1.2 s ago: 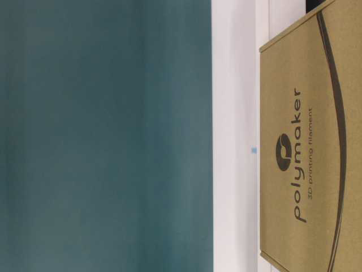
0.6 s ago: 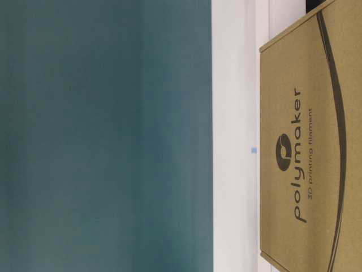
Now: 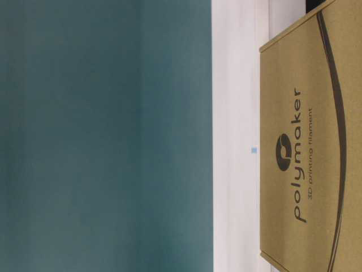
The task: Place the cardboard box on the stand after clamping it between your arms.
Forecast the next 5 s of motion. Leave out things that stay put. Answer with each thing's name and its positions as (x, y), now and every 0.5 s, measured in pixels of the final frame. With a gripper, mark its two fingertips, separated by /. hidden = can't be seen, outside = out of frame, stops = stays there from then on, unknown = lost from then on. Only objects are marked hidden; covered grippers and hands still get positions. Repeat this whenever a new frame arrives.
brown cardboard box: (321, 151) (321, 151) (322, 153) (320, 157) (279, 156) (238, 154) (197, 153) (204, 152) (212, 150) stops
left gripper: outside outside outside outside outside outside (206, 265)/(199, 251) (213, 255)/(206, 243) (220, 245)/(212, 235) (221, 236)/(214, 229) (217, 244)/(208, 239)
right gripper: outside outside (354, 16)/(333, 33) (351, 20)/(329, 36) (307, 26)/(289, 41) (264, 32)/(249, 47) (220, 37)/(208, 52) (225, 45)/(213, 58) (232, 52)/(220, 64) (233, 56)/(221, 66) (222, 54)/(212, 63)

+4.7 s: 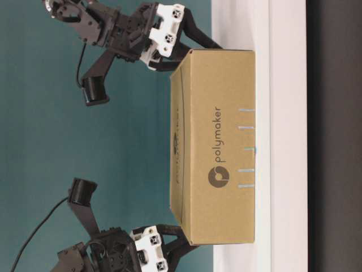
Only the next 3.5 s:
left gripper: (220, 233)/(213, 227) (215, 250)/(206, 247) (180, 271)/(169, 271) outside outside outside outside outside
right gripper: (231, 56)/(219, 66) (217, 54)/(207, 61) (181, 35)/(170, 42) (124, 13)/(116, 17) outside outside outside outside

